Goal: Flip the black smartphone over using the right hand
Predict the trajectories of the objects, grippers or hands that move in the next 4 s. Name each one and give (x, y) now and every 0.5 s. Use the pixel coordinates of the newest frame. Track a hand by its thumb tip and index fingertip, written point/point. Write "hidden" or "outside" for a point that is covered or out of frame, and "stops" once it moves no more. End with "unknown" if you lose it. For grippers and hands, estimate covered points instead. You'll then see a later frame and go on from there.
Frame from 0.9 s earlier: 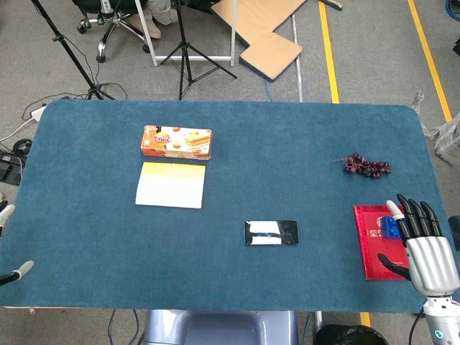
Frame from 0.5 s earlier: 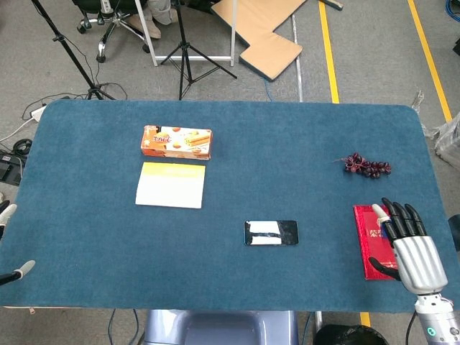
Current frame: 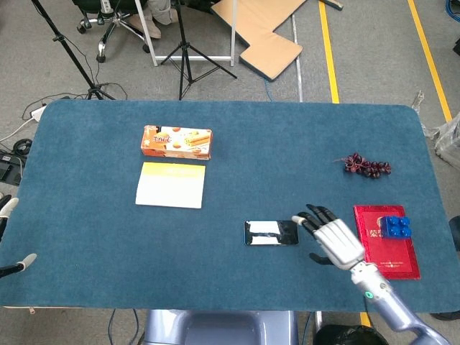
smartphone with black screen and light blue back: (271, 233) (271, 233) (271, 233) (271, 233) (270, 229) (264, 237) (260, 237) (260, 231) (259, 230)
left robot hand: (35, 255)/(17, 199) (37, 254)/(20, 198) (38, 252)/(24, 198) stops
right robot hand: (310, 254)/(293, 218) (286, 250)/(268, 220) (276, 248)/(258, 224) (274, 245)/(257, 224) (273, 242)/(257, 222) (271, 249)/(253, 232) (268, 243)/(253, 230) (270, 219)/(258, 208) (278, 216)/(263, 183)

